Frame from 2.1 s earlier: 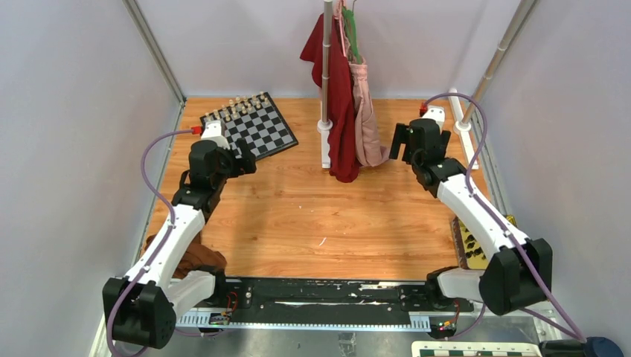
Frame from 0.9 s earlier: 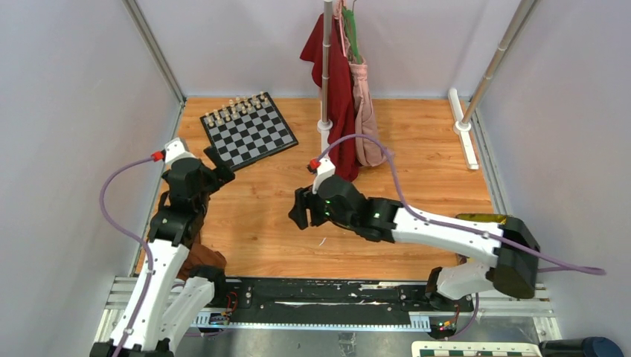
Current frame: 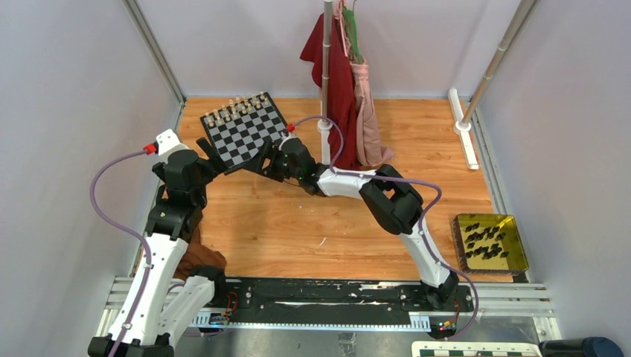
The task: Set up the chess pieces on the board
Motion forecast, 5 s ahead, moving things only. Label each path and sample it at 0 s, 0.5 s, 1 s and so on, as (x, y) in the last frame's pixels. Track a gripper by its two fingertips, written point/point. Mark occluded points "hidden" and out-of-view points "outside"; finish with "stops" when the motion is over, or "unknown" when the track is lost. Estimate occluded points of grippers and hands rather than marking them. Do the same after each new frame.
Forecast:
chessboard with white pieces: (248, 131) (248, 131) (248, 131) (248, 131) (248, 131) (247, 130) (246, 129) (247, 130) (249, 133) (251, 144) (252, 160)
robot's right gripper: (243, 167)/(258, 173) (246, 161)/(258, 169) (248, 157)/(260, 165) (249, 154)/(261, 163) (251, 152)/(262, 160) (253, 151)/(260, 158) (258, 156)/(260, 158) (259, 156)/(260, 157) (263, 159)/(264, 160) (267, 169)/(268, 170) (268, 190)/(269, 191)

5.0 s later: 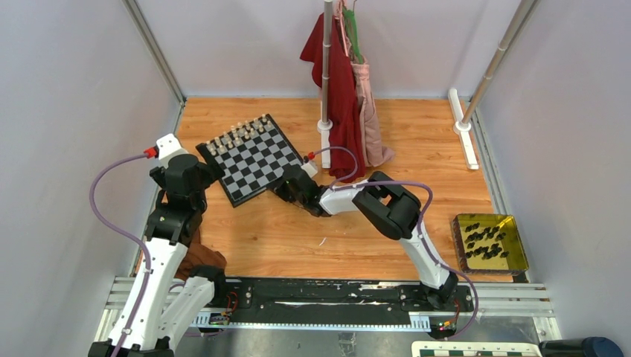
chessboard with white pieces: (251, 159) (258, 180) (265, 202) (270, 211) (274, 212) stops
robot's left gripper: (181, 176)/(211, 160) (180, 182)/(209, 164) (179, 185)/(208, 168) (183, 189)/(212, 173) (189, 198)/(218, 182) (191, 200)/(220, 185) (194, 199)/(223, 185) (198, 196)/(226, 182) (212, 206)/(238, 193) (227, 210)/(255, 201) (233, 208)/(261, 203)
robot's right gripper: (268, 188)/(269, 189) (273, 215)/(274, 215) (288, 232)/(289, 233) (302, 235)/(304, 236) (307, 235)/(308, 235) (311, 234)/(311, 235) (311, 233)/(318, 235) (324, 229)/(335, 230) (403, 197)/(419, 205) (436, 207)/(451, 217) (450, 212)/(463, 223)

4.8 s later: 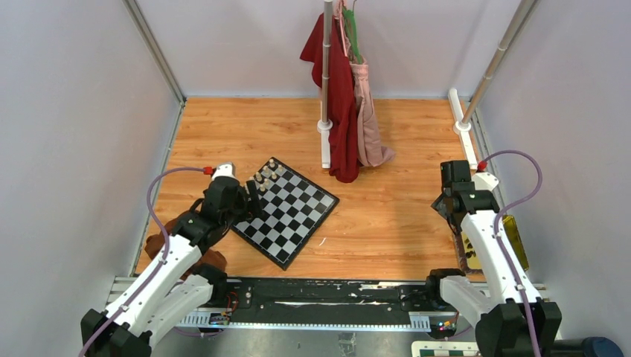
gold tin of black pieces: (490, 244) (490, 244) (483, 238) (474, 231) (464, 224) (429, 206) (395, 192) (385, 189) stops
pink shorts on green hanger: (368, 116) (368, 116) (368, 116) (368, 116) (368, 116) (368, 116) (357, 110) (352, 107) (355, 108) (358, 110) (361, 114)
black chess piece: hidden hidden hidden hidden (441, 213) (410, 200) (377, 190) (368, 188) hidden hidden (367, 187)
robot's left gripper: (233, 209)/(261, 204) (232, 207)/(260, 202) (230, 206)/(259, 201) (229, 206)/(258, 201) (229, 206)/(257, 201) (229, 206)/(257, 200) (229, 206)/(258, 200) (229, 207)/(258, 201) (227, 205)/(256, 199) (222, 200)/(252, 193) (228, 170)/(258, 166)
robot's right gripper: (444, 210)/(457, 221) (451, 211)/(464, 223) (450, 210)/(460, 219) (449, 212)/(453, 215) (438, 206)/(440, 208) (397, 187)/(399, 189) (359, 181)/(362, 182) (348, 179)/(350, 180) (349, 180)/(358, 182) (352, 180)/(365, 180) (369, 171)/(389, 171)

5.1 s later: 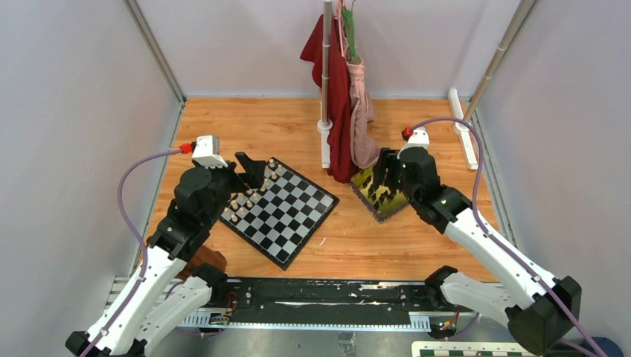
robot's left gripper: (236, 163)/(265, 161) (252, 171)/(280, 171) (246, 177)/(275, 176) (246, 177)/(276, 177) (247, 177)/(277, 177) (247, 177)/(277, 177) (248, 176)/(278, 177) (248, 176)/(278, 177) (247, 176)/(277, 177) (244, 178)/(274, 178) (239, 180)/(270, 179)
robot's right gripper: (373, 168)/(394, 168) (366, 173)/(382, 170) (362, 182)/(375, 179) (362, 180)/(372, 178) (362, 183)/(371, 182) (362, 184)/(369, 183) (362, 183)/(366, 182) (364, 183)/(364, 183) (365, 181)/(365, 181) (368, 175)/(368, 175) (363, 181)/(363, 181)

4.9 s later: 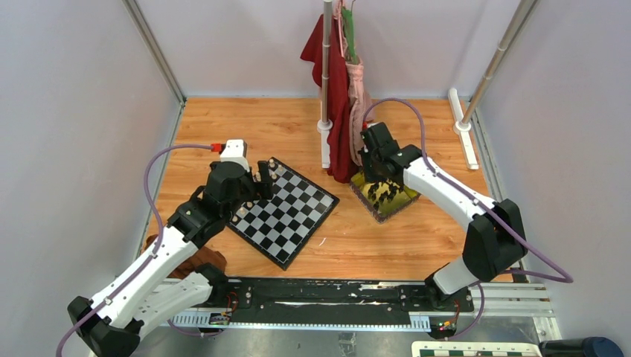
robot's left gripper: (240, 179)/(271, 179) (235, 181)/(266, 180) (233, 183)/(264, 183) (233, 184)/(264, 183) (233, 184)/(264, 183) (233, 184)/(264, 183) (235, 184)/(266, 183) (236, 184)/(266, 183) (234, 183)/(265, 182) (229, 184)/(260, 182) (228, 184)/(259, 181)
robot's right gripper: (368, 178)/(368, 177) (340, 191)/(340, 191) (322, 189)/(322, 189) (318, 194)/(318, 194) (316, 194)/(316, 194) (318, 194)/(318, 194) (318, 194)/(319, 193) (317, 198)/(322, 195) (317, 198)/(324, 194) (318, 186)/(328, 180) (353, 185)/(364, 181)

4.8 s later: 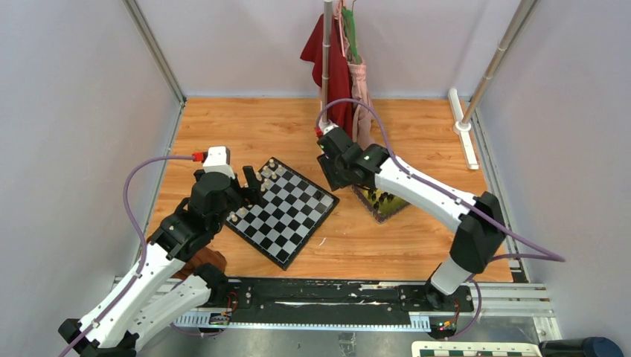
pink shorts on green hanger: (362, 113) (369, 106) (376, 99) (381, 96) (383, 96) (384, 96) (385, 96) (385, 96) (374, 104) (368, 111) (372, 112)
robot's right gripper: (332, 183)/(343, 177) (363, 179)/(374, 176) (366, 177)/(375, 175) (363, 176)/(372, 175) (365, 176)/(372, 176) (366, 175)/(370, 175) (367, 175)/(368, 175) (368, 173)/(369, 173) (369, 171)/(370, 170) (340, 192)/(341, 191) (318, 204)/(319, 204)

